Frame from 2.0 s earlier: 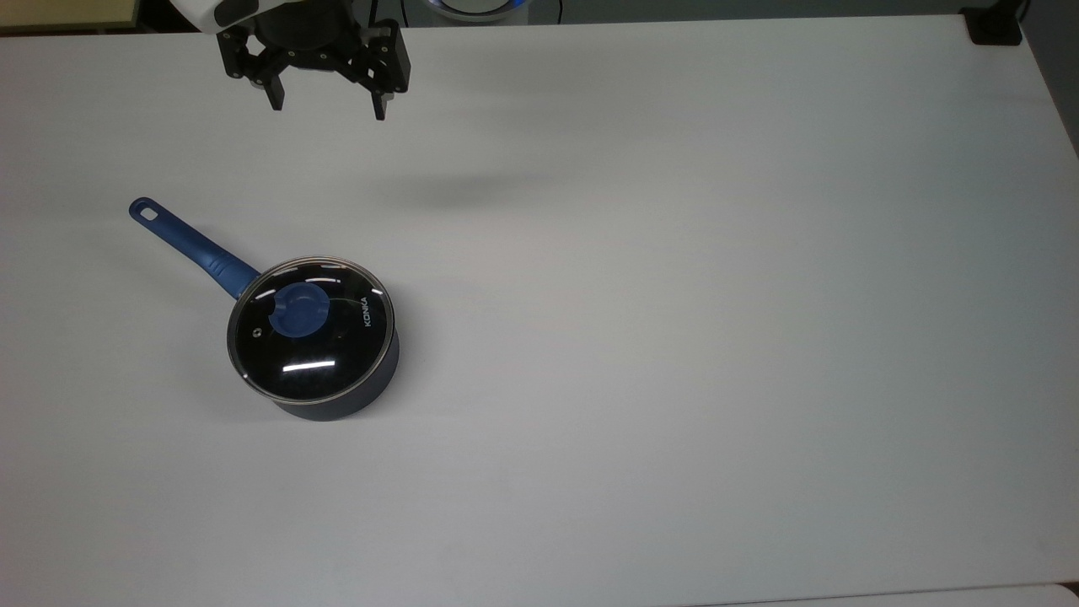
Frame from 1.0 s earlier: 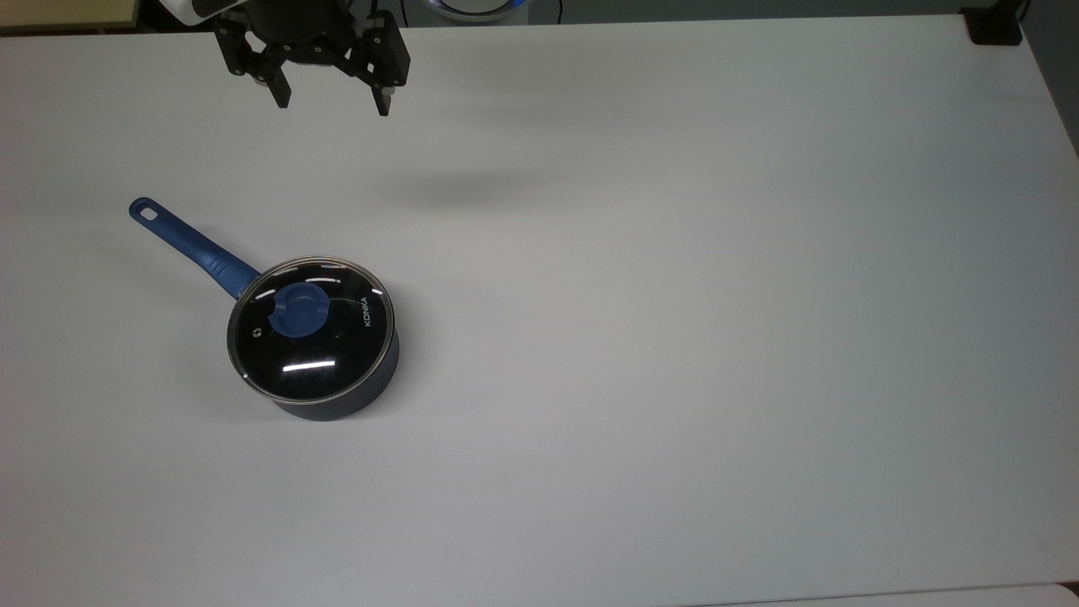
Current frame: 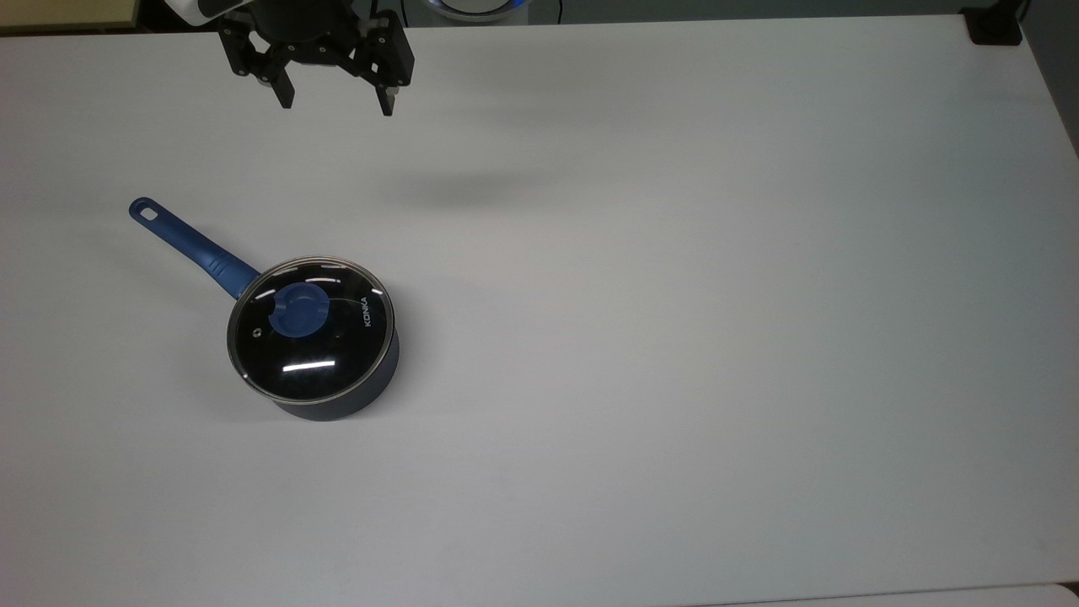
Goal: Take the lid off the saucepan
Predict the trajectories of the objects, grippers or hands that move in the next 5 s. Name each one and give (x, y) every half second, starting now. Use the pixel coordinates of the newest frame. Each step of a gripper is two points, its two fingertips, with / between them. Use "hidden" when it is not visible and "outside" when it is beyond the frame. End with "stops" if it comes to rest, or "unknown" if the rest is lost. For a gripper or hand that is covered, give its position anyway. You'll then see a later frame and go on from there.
gripper: (293, 102)/(384, 109) (283, 85)/(375, 95) (292, 69)/(384, 78) (311, 56)/(402, 69) (312, 54)/(402, 71) (216, 103)/(306, 129) (226, 192)/(316, 215) (241, 246)/(312, 287) (230, 275)/(309, 306) (229, 279)/(313, 304) (257, 297)/(339, 318)

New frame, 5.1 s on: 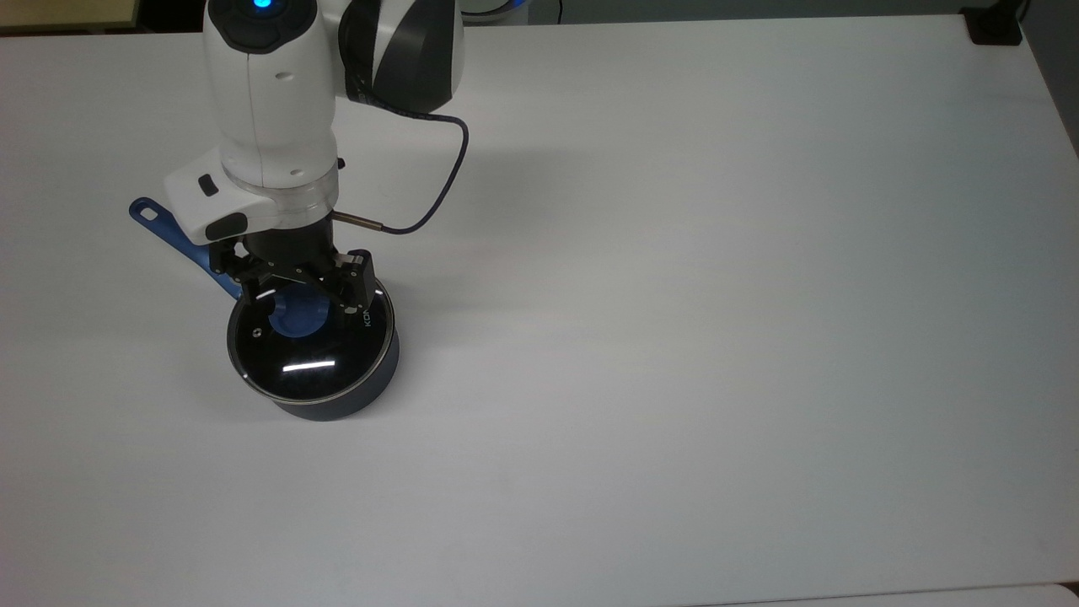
glass lid with blue knob: (310, 329) (310, 329) (309, 328) (308, 327) (308, 327) (309, 327) (315, 329) (315, 329) (302, 314) (329, 281) (404, 259)
gripper: (257, 300)/(339, 321) (268, 312)/(343, 331) (263, 318)/(324, 334) (260, 318)/(325, 333) (261, 320)/(330, 331) (265, 321)/(334, 332) (276, 323)/(331, 331) (275, 322)/(330, 331) (257, 304)/(314, 314) (285, 269)/(343, 278) (372, 257)/(427, 260)

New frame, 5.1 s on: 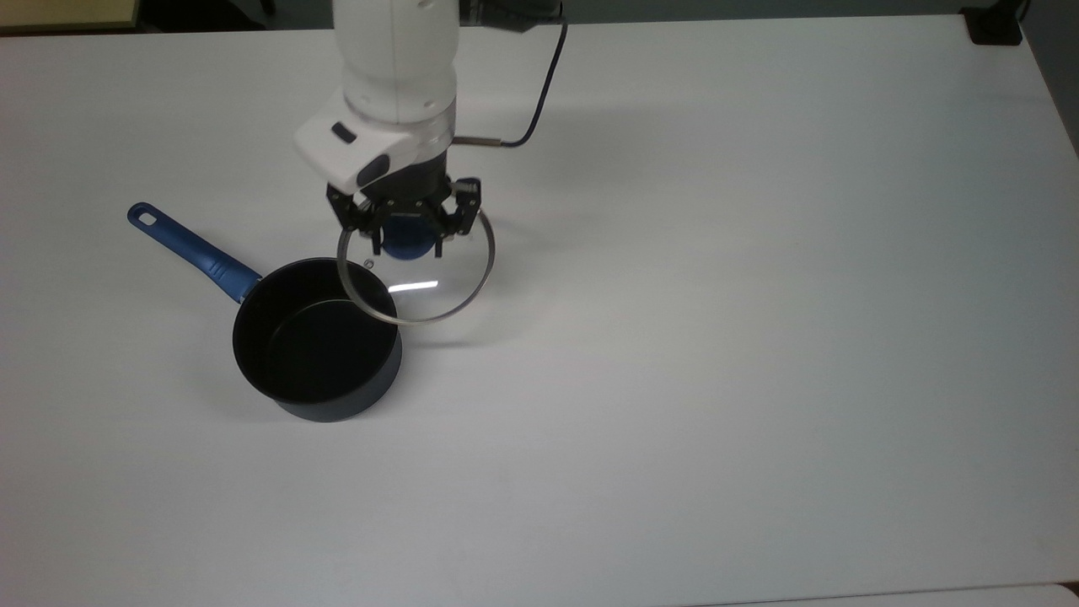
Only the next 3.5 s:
glass lid with blue knob: (415, 256) (450, 231) (472, 240) (485, 252) (490, 262) stops
gripper: (380, 250)/(434, 253) (426, 224)/(476, 223) (447, 236)/(497, 235) (463, 252)/(511, 252) (466, 257)/(512, 257) (466, 260)/(514, 260) (443, 243)/(517, 247) (370, 132)/(456, 143)

